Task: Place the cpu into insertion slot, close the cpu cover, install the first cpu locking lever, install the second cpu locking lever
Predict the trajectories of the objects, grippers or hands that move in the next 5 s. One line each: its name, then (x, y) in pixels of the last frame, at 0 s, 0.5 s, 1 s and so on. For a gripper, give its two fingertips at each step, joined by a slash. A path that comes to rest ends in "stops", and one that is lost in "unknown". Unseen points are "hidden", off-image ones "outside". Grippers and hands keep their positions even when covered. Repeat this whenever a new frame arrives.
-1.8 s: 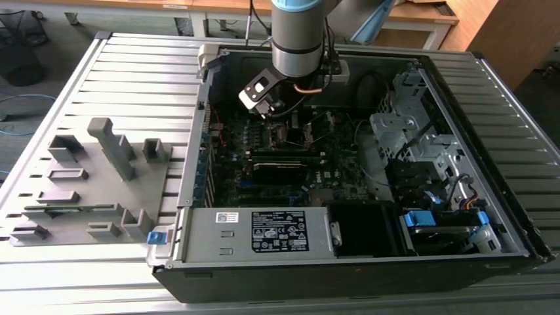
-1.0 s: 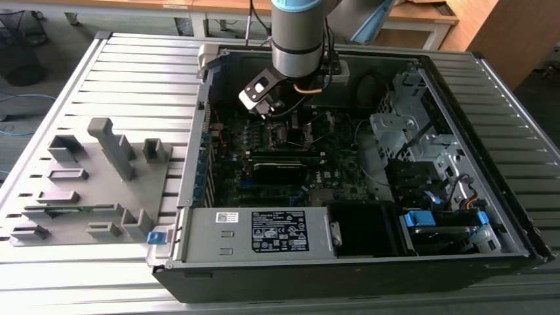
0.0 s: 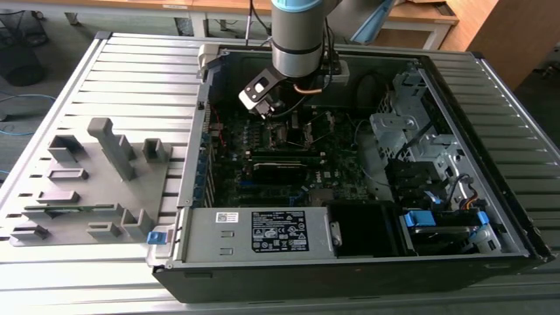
gripper: (292, 147)/(291, 132) (292, 147)/(291, 132) (292, 147)/(291, 132) (293, 149)/(291, 129) (293, 149)/(291, 129) (293, 146)/(292, 126) (294, 142)/(292, 121) (294, 141)/(292, 121) (294, 141)/(292, 121) (294, 138)/(293, 125) (293, 136)/(293, 129)

